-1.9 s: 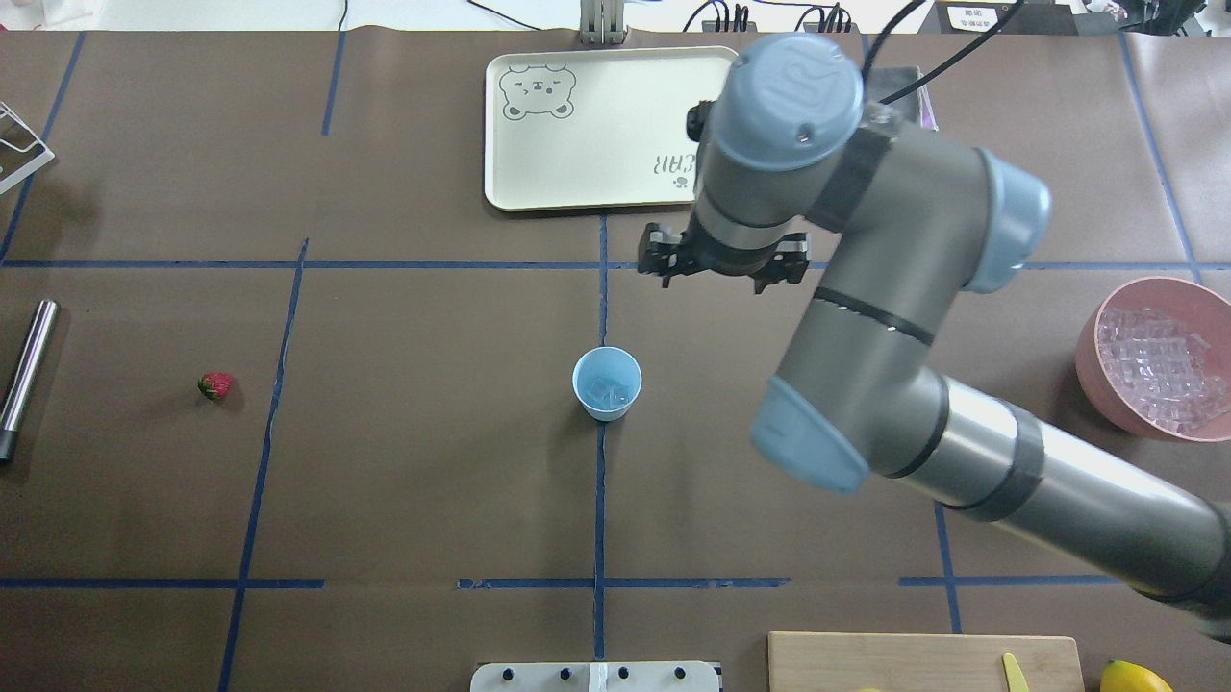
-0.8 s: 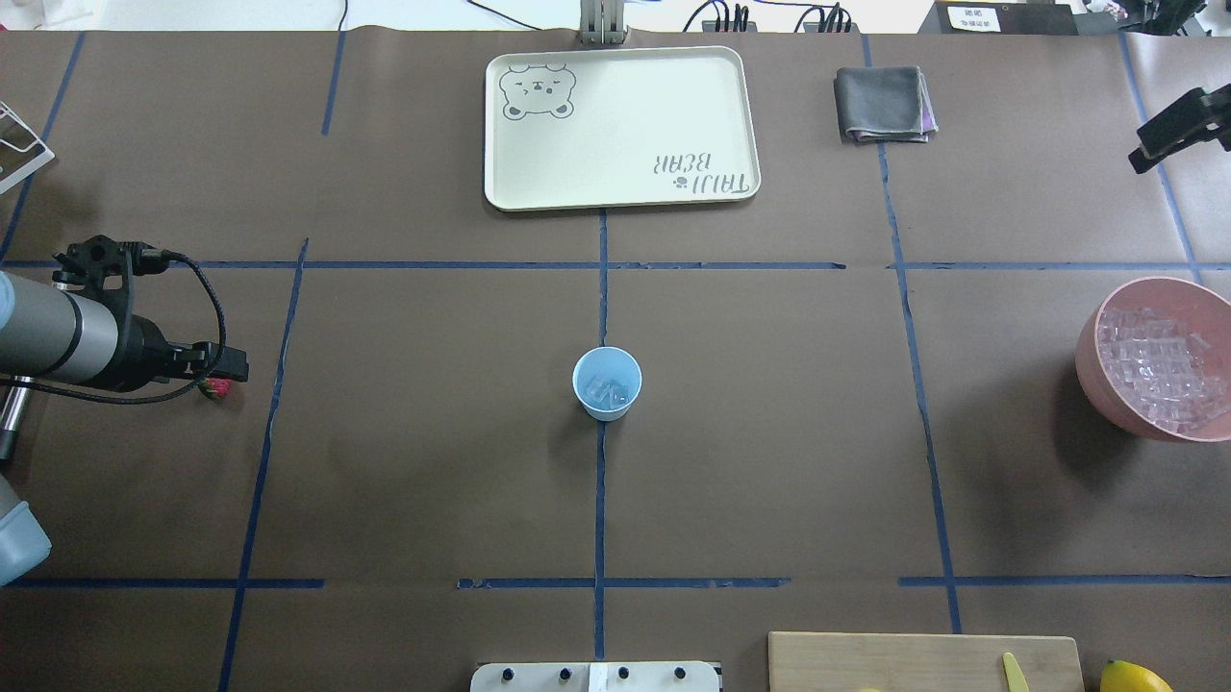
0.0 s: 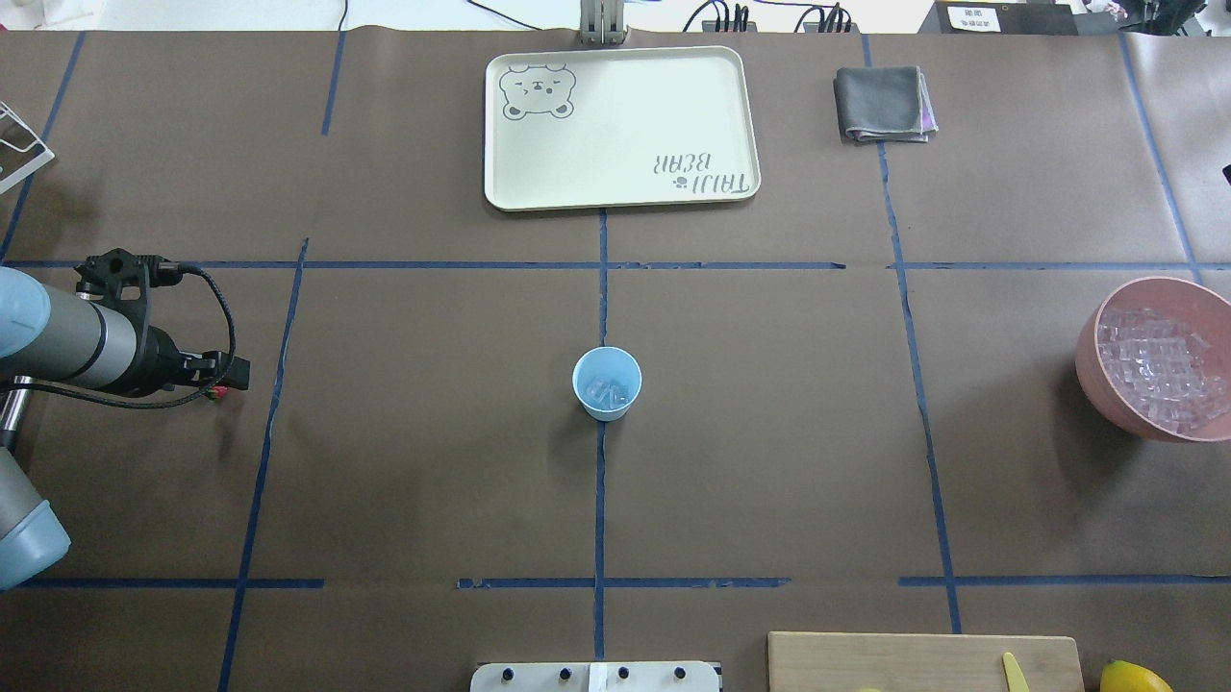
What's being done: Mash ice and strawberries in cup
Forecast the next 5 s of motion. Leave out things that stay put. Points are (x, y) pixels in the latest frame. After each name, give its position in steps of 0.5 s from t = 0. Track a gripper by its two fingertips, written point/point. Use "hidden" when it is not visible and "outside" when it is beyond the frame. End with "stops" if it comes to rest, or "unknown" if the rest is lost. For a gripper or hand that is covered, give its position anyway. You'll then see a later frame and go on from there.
red strawberry: (215, 386) (215, 386) (215, 386) (215, 386) (250, 372) (339, 334) (446, 317) (559, 344) (598, 355) (604, 364) (611, 373)
robot's left gripper: (178, 381)/(245, 381) (182, 381)/(248, 381) (186, 382)/(246, 382) (200, 384)/(235, 383) (210, 378)/(234, 377) (298, 337)/(325, 335) (438, 316)/(466, 309) (554, 356)/(581, 347) (589, 356)/(615, 347) (592, 369)/(617, 361) (593, 377)/(619, 369)
robot's right gripper: (1226, 183)/outside (1227, 184)/outside (1227, 184)/outside (1227, 183)/outside outside outside outside outside stops

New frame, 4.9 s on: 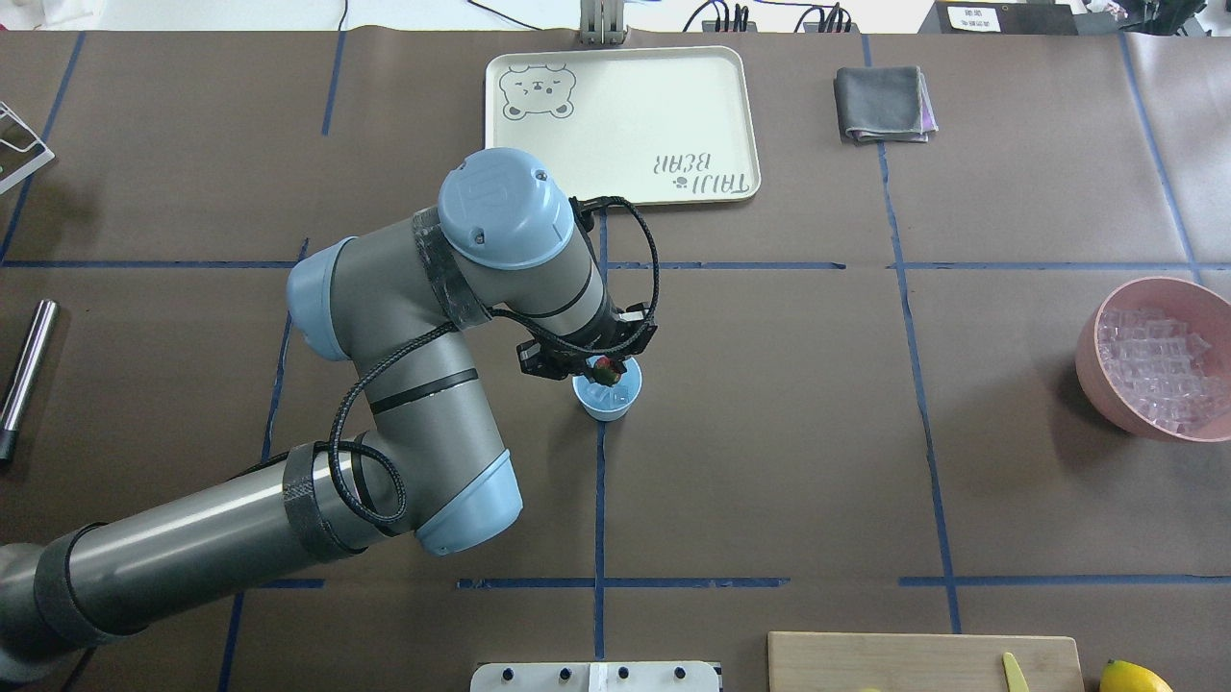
robot's left gripper: (593, 376)/(618, 368) (582, 380)/(630, 365) (538, 351)/(615, 329) (365, 297)/(449, 289) (151, 262)/(235, 272) (7, 285)/(88, 298) outside/(63, 318) outside/(59, 329) outside/(56, 334) stops

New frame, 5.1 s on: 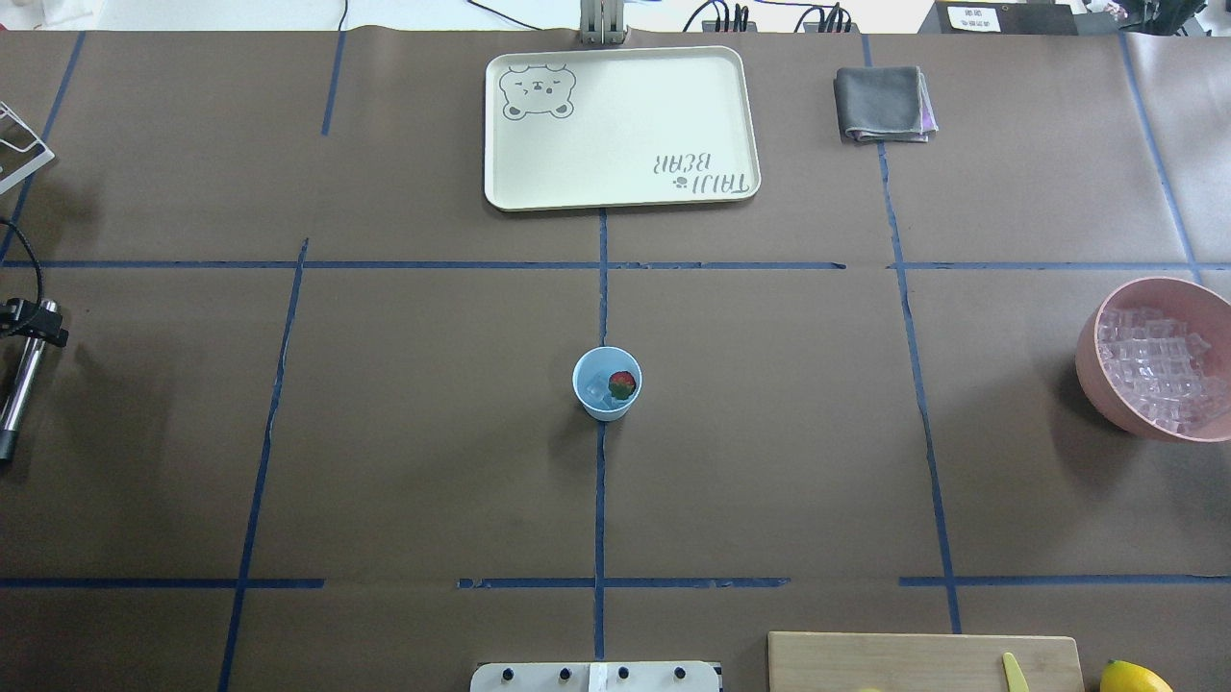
steel muddler with black tip: (23, 379) (23, 379) (25, 379) (40, 361) (123, 289) (268, 221) (415, 237) (435, 243) (523, 325) (581, 355) (587, 310)
robot's left gripper: outside/(63, 340) (5, 337)/(71, 340) (28, 341)/(63, 342) (50, 323)/(71, 324) (131, 238)/(152, 242) (298, 161)/(319, 169) (432, 178)/(452, 187) (433, 188)/(449, 202) (536, 295)/(555, 312) (579, 304)/(599, 321) (594, 250)/(615, 266)

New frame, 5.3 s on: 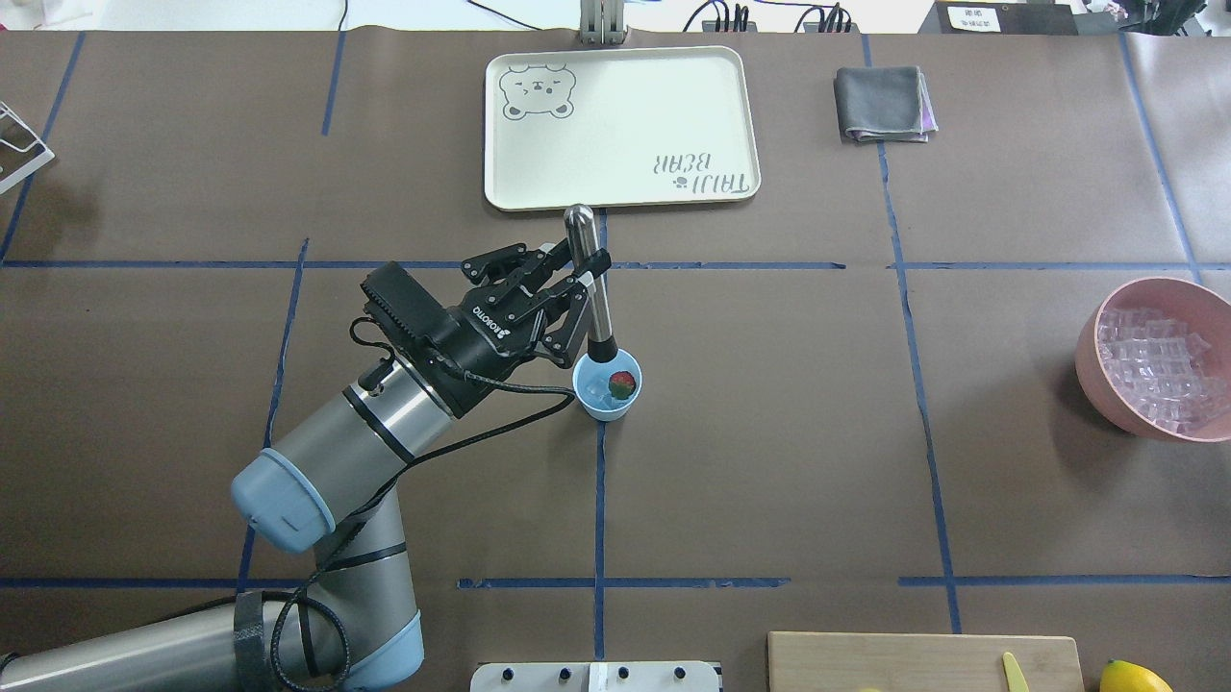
steel muddler with black tip: (591, 284) (588, 303) (592, 321) (591, 327) (591, 336) (592, 343) (594, 342) (596, 330) (587, 277) (542, 236) (372, 215)
robot's left gripper: (587, 240)/(608, 256) (584, 259)/(603, 274) (589, 277)/(608, 293) (588, 281)/(606, 297) (590, 295)/(609, 311) (590, 302)/(609, 318) (591, 302)/(609, 318) (593, 284)/(612, 300) (589, 221)/(610, 237) (536, 181)/(555, 190) (368, 160)/(382, 159)

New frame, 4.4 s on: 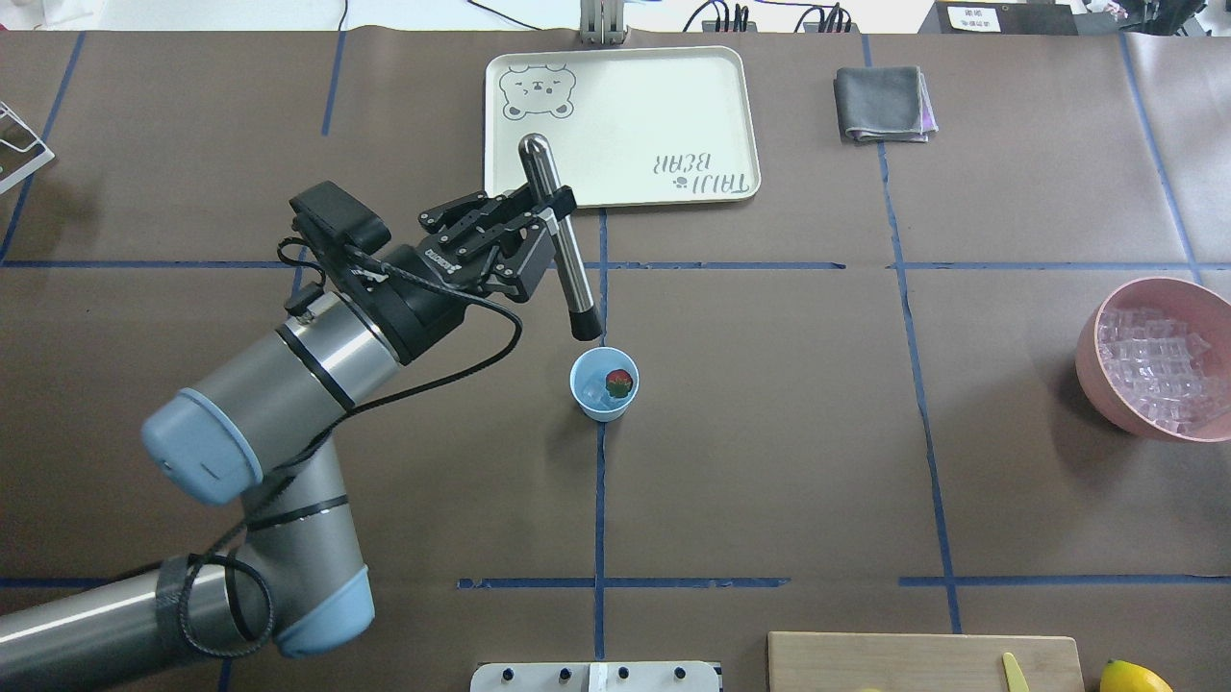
steel muddler with black tip: (560, 238) (390, 218) (182, 220) (69, 272) (0, 322) (0, 371) (0, 386) (0, 394) stops
robot's left gripper: (548, 184)/(568, 194) (388, 161)/(402, 161) (179, 173)/(192, 164) (47, 234)/(65, 227) outside (0, 334)/(24, 335) (8, 358)/(31, 359) outside/(20, 359) outside/(22, 359) outside/(47, 356) outside

